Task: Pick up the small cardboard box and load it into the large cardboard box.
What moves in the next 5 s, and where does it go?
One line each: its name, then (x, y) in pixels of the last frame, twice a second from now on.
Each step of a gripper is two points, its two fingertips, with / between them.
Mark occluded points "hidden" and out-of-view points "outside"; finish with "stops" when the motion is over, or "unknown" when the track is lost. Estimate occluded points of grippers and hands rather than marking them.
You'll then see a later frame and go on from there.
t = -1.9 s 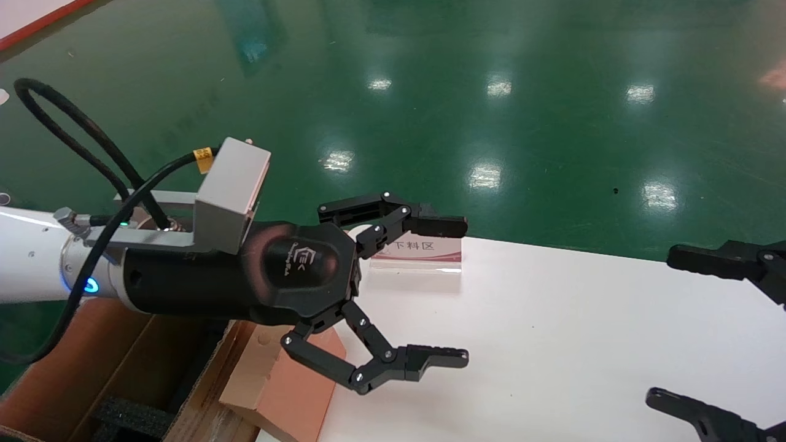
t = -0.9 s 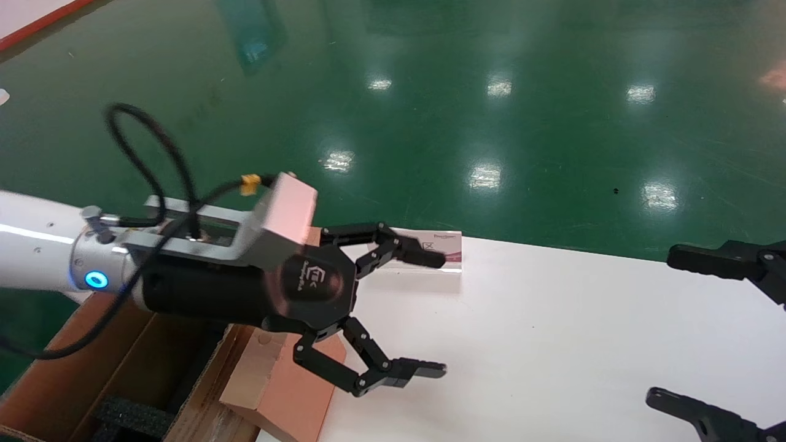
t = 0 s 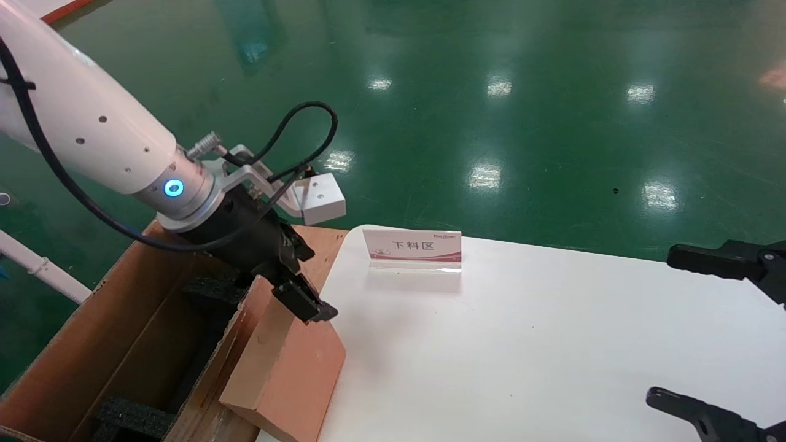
small cardboard box: (286, 366) (286, 366) (286, 366) (286, 366) (284, 365) (283, 365) (282, 366) (279, 367) (275, 367) (296, 317) (260, 183)
robot's left gripper: (349, 313)/(337, 261) (325, 325)/(308, 274) (303, 349)/(285, 298) (300, 363)/(281, 311) (299, 363)/(280, 314) (301, 360)/(283, 316) (304, 360)/(286, 317) (303, 359)/(287, 321) (302, 352)/(292, 329) (316, 280)/(309, 269) (267, 176)/(260, 163)
robot's right gripper: outside outside outside outside outside outside outside outside outside/(782, 356) (763, 411)/(767, 382) (763, 400)/(764, 391)

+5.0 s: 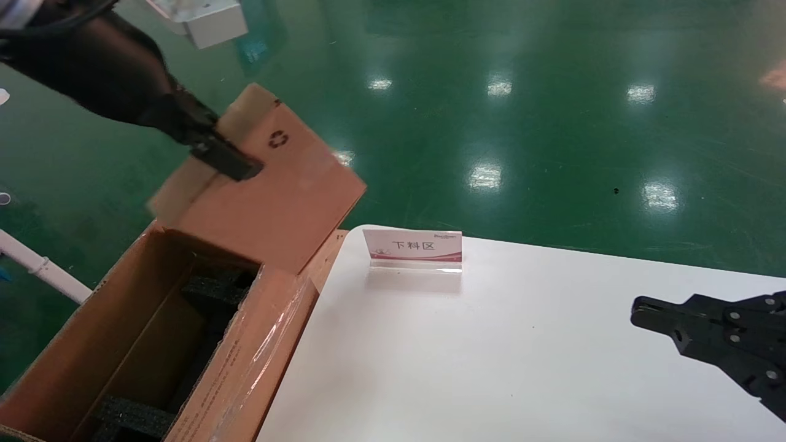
small cardboard box: (260, 183) (140, 230) (96, 295) (94, 325) (100, 336) (101, 328) (104, 324) (107, 324) (111, 324) (117, 336) (109, 341)
robot's left gripper: (267, 176)/(260, 163) (171, 207)/(163, 195) (124, 268)/(116, 258) (122, 295)/(113, 287) (127, 303)/(118, 295) (127, 298)/(118, 290) (128, 294)/(119, 287) (129, 283)/(121, 277) (130, 296)/(123, 290) (127, 311)/(120, 306) (123, 315)/(113, 307)
robot's right gripper: (763, 400)/(764, 391) (763, 400)/(764, 391) (763, 406)/(765, 386) (770, 441)/(778, 360) outside outside stops

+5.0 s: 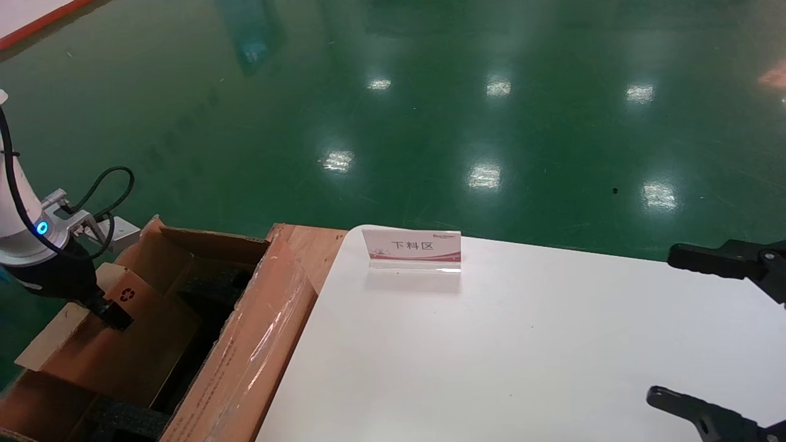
small cardboard box: (109, 341) (135, 355) (160, 369) (181, 381) stops
robot's left gripper: (123, 315)/(113, 307) (129, 317)/(109, 301) (182, 281)/(156, 256) (249, 241)/(223, 210) (334, 268)/(315, 230) (421, 310)/(409, 257) (476, 341)/(470, 264) (472, 355)/(472, 246) (449, 348)/(449, 227) stops

